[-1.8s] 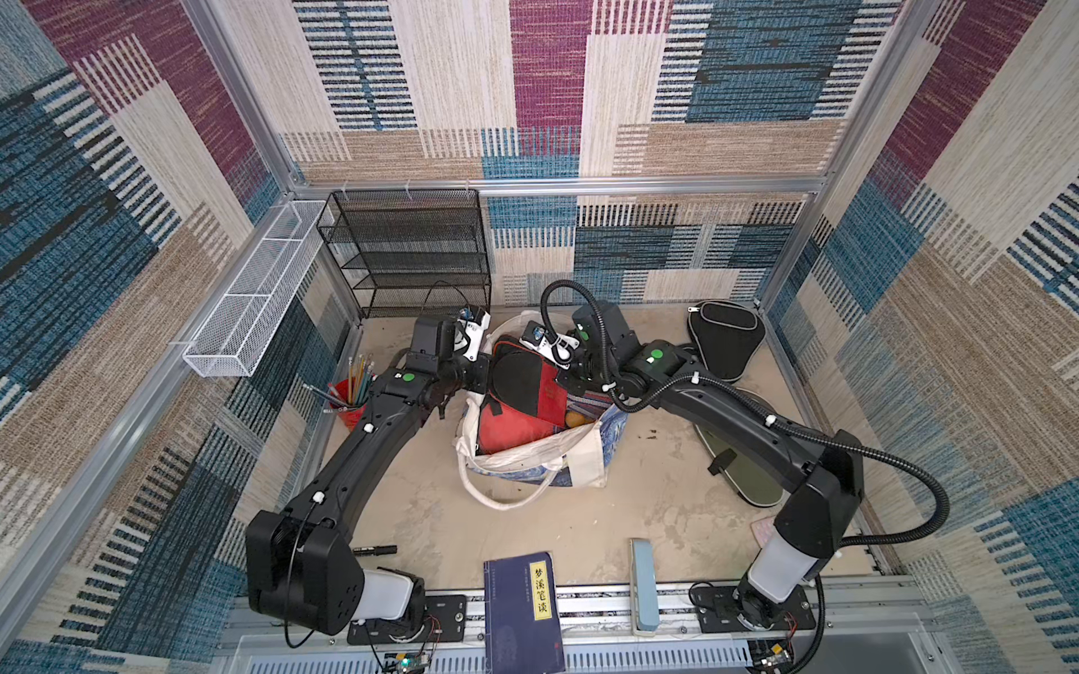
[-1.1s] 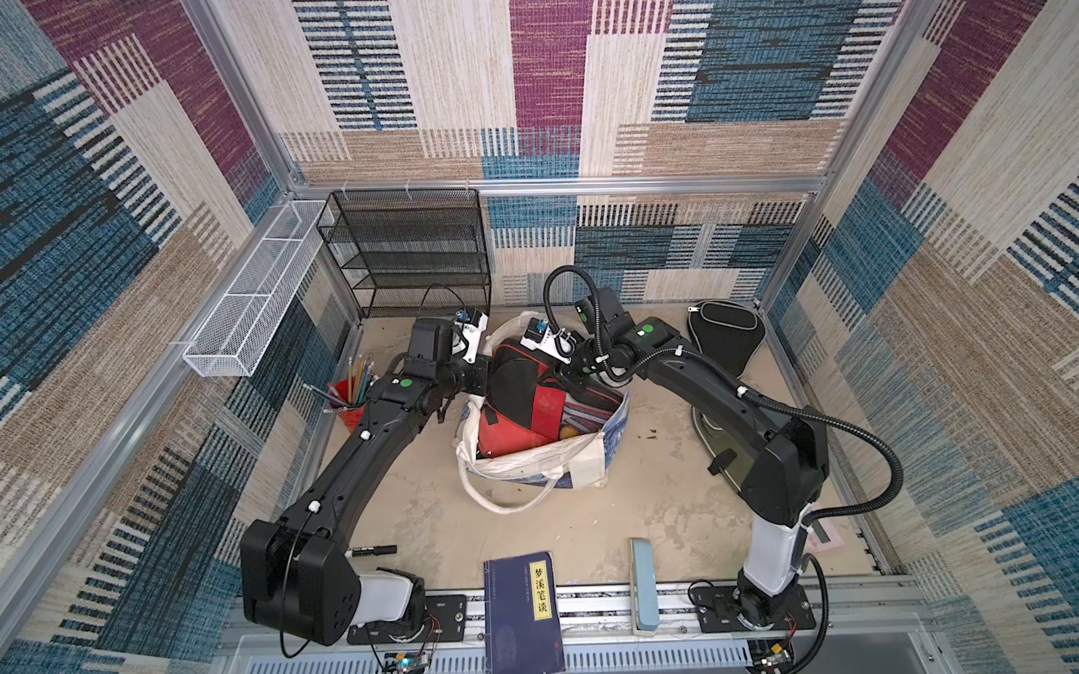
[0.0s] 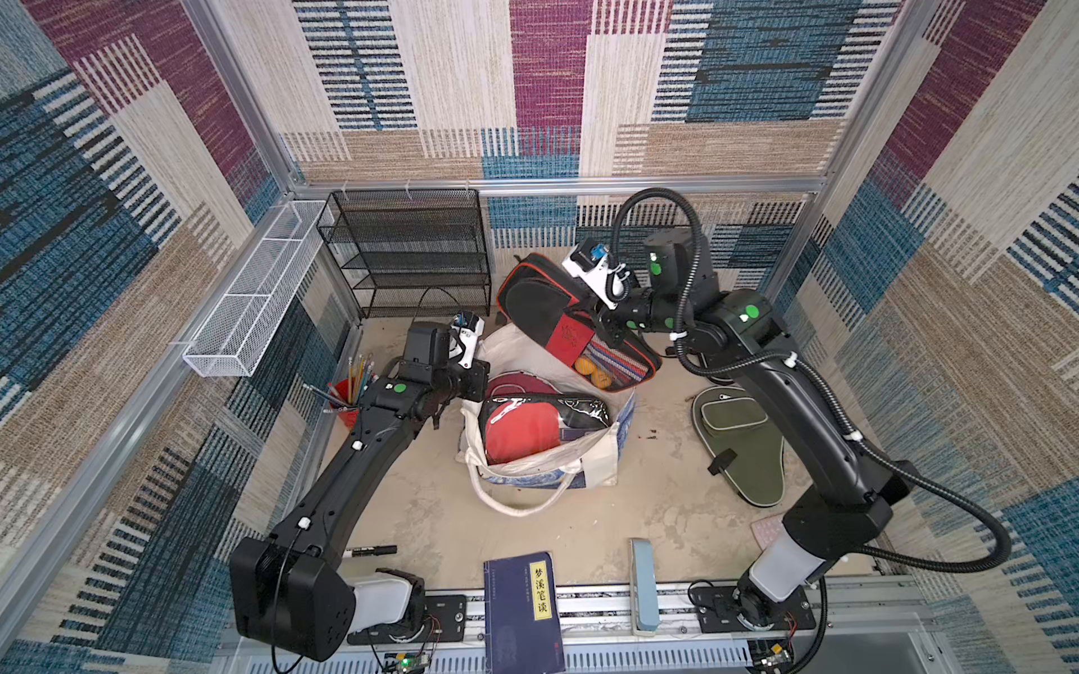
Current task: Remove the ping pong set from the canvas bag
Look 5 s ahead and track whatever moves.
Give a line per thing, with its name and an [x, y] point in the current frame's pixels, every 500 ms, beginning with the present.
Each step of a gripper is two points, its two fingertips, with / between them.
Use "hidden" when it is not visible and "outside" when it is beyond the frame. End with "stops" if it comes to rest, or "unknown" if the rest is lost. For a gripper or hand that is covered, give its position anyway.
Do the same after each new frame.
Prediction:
black and red ping pong set with orange balls: [573, 324] [690, 261] [683, 337] [655, 340] [650, 338] [653, 341] stops
robot's right gripper: [566, 309]/[573, 299] [686, 241]/[699, 235] [681, 314]/[691, 312] [662, 314]/[667, 315] [663, 316]/[666, 319] [668, 322]/[671, 326] [671, 322]/[676, 327] [675, 313]/[686, 319] [675, 313]/[697, 321] [630, 328]/[657, 319] [560, 379]/[581, 340]

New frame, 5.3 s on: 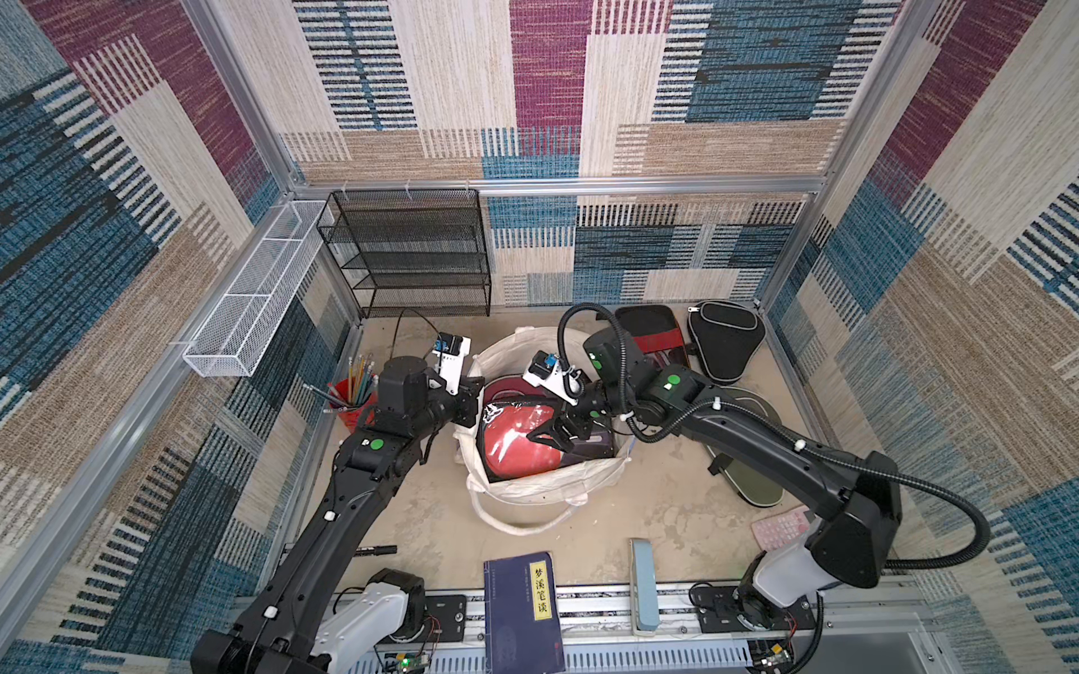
clear case with red paddles: [545, 438] [545, 436] [545, 434] [547, 438] [552, 437] [556, 418] [556, 416] [552, 428] [551, 434] [550, 439] [554, 425]
maroon paddle case: [534, 416] [534, 416] [534, 417] [535, 421] [537, 415] [539, 397] [542, 393] [543, 395] [543, 405] [543, 415] [543, 422]
robot's right gripper: [529, 436]/[544, 394] [511, 435]/[520, 396] [511, 421]/[517, 389] [514, 429]/[515, 425] [530, 408]/[530, 406] [537, 381]/[537, 379] [546, 379]/[547, 377] [555, 400]/[564, 377] [550, 427]/[559, 400] [554, 437]/[555, 436] [565, 402]/[566, 399]

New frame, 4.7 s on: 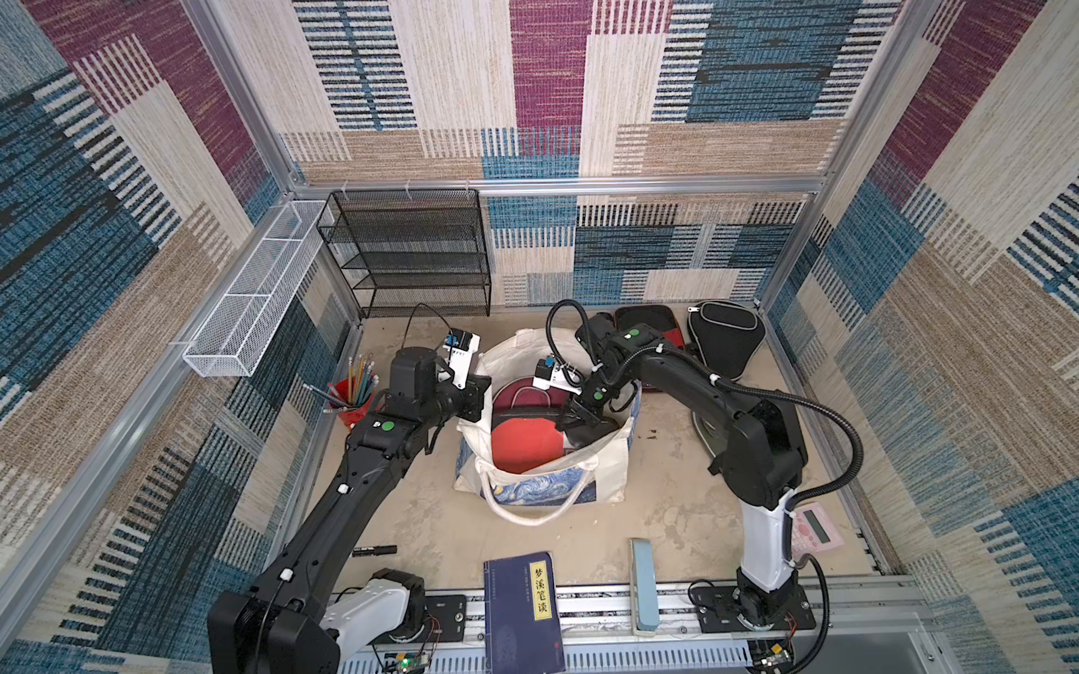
canvas tote bag: [545, 420] [545, 413] [546, 411] [548, 410] [548, 409] [548, 409] [548, 409] [548, 408] [554, 407] [569, 412] [578, 420]
clear case with red paddles: [550, 440] [556, 415] [568, 352] [570, 311] [558, 309] [555, 308] [530, 293] [456, 301] [419, 303] [415, 302] [453, 318]
maroon paddle case: [543, 416] [543, 426] [539, 420] [541, 418] [541, 418] [541, 418] [541, 417] [540, 415] [545, 416] [560, 422] [572, 430]
robot's left gripper: [489, 380]/[490, 380] [485, 381]/[487, 381] [483, 383]/[484, 383] [468, 357]/[507, 372] [511, 337]/[536, 357] [525, 317]/[531, 324] [501, 284]/[505, 288] [429, 298]/[439, 299] [393, 300]/[404, 301] [386, 298]/[397, 299] [438, 317]/[446, 317]
robot's right gripper: [558, 428]/[559, 426] [568, 394]/[569, 392] [586, 341]/[587, 338] [597, 308]/[599, 306] [591, 306]/[592, 304] [590, 316]/[589, 314] [593, 294]/[612, 274] [601, 349]/[629, 338] [621, 362]/[622, 361] [641, 382]/[641, 381] [644, 399]/[645, 398]

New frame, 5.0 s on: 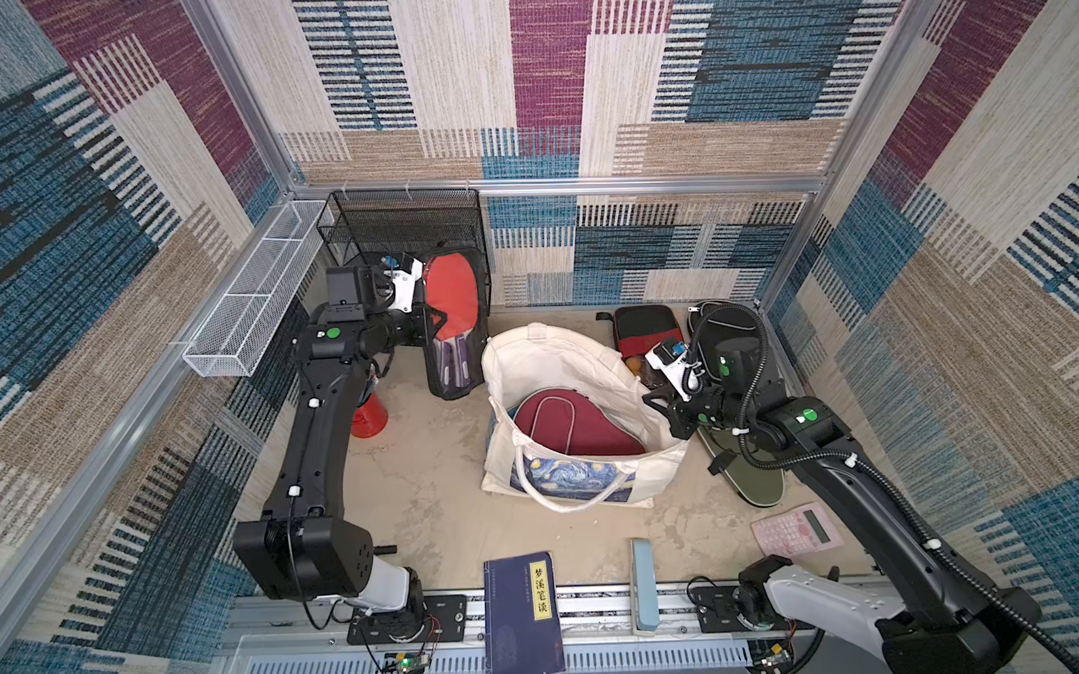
clear case with red paddles: [454, 318] [497, 325] [539, 324] [556, 334] [571, 344] [585, 347] stops
robot's left gripper: [438, 317]/[446, 317] [486, 321]/[493, 322] [526, 318]/[532, 318] [545, 327]/[550, 325] [565, 342]/[569, 339] [567, 346]/[575, 340] [546, 335]/[573, 325] [530, 292]/[563, 289] [502, 343]/[541, 350] [523, 367]/[525, 368] [508, 374]/[510, 375]
robot's right gripper: [644, 399]/[645, 398] [630, 410]/[630, 409] [621, 426]/[622, 424] [619, 427]/[619, 426] [618, 430]/[619, 429] [622, 429]/[623, 428] [623, 428]/[623, 427] [624, 422]/[624, 421] [622, 414]/[623, 413] [622, 405]/[623, 404] [584, 397]/[612, 352]

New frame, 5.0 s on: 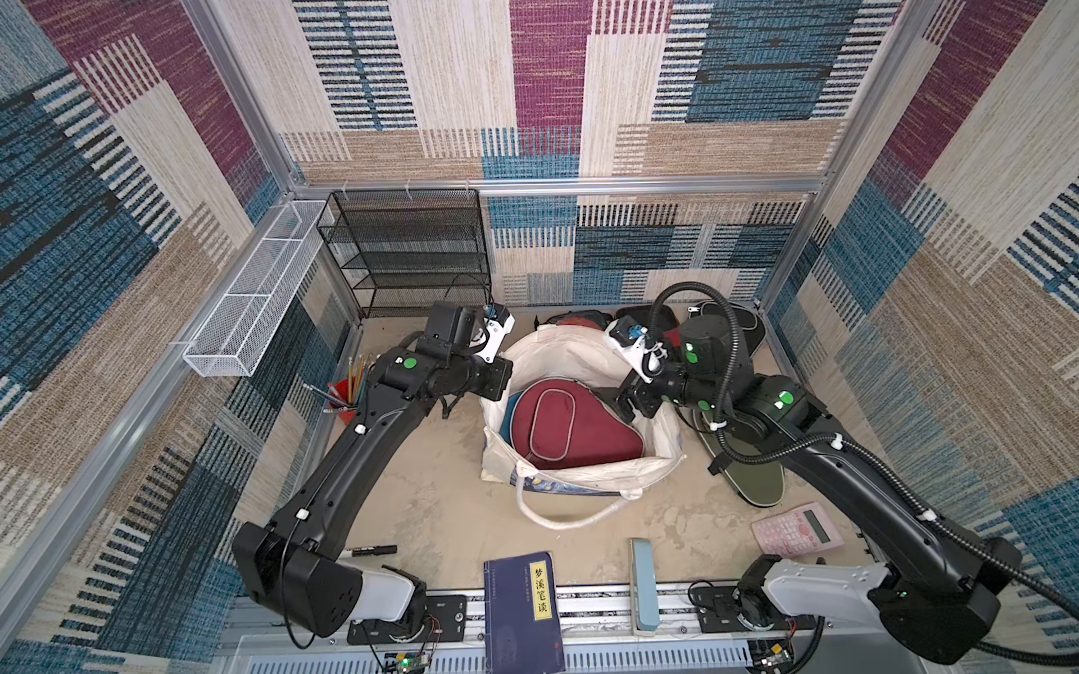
maroon paddle case: [572, 426] [570, 430] [573, 428] [581, 425] [580, 428] [596, 420] [602, 391] [599, 378] [599, 357] [591, 354] [588, 355]
robot's left gripper: [508, 373]/[510, 373] [509, 380]/[510, 380] [523, 378]/[525, 378] [539, 382]/[540, 383] [539, 384]/[540, 384] [526, 376]/[527, 377] [524, 380]/[525, 381] [511, 374]/[521, 381] [494, 342]/[525, 368] [533, 350]/[534, 354] [534, 347]/[536, 354]
robot's right gripper: [592, 390]/[622, 347] [562, 451]/[581, 410] [574, 422]/[598, 394] [575, 427]/[595, 406] [579, 430]/[580, 428] [598, 416]/[602, 410] [606, 384]/[612, 378] [605, 372]/[610, 366] [610, 350]/[614, 343] [602, 348]/[605, 341] [619, 375]/[628, 332]

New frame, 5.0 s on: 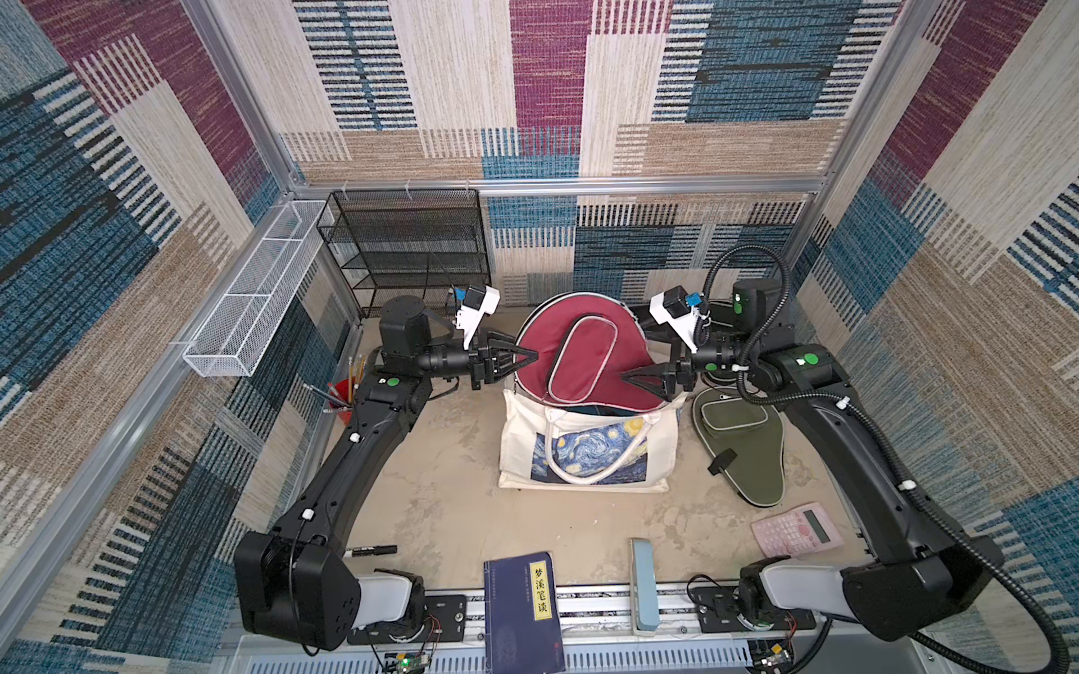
maroon paddle case: [588, 356] [590, 365] [591, 351] [594, 304] [575, 307] [555, 303] [479, 316] [453, 352] [472, 365] [487, 363] [492, 361]
robot's left gripper: [534, 348]/[536, 354] [536, 352]/[537, 358] [510, 338]/[525, 364] [525, 337]/[541, 361] [542, 315]/[551, 339] [529, 300]/[531, 305] [429, 294]/[436, 293] [437, 358]/[444, 353] [459, 365]/[466, 360] [473, 363]/[480, 359] [483, 359]/[490, 355]
robot's right gripper: [621, 375]/[629, 332] [614, 384]/[611, 369] [621, 367]/[621, 362] [621, 323]/[621, 319] [592, 332]/[591, 330] [591, 326]/[597, 312] [604, 340]/[629, 323] [603, 358]/[628, 342] stops

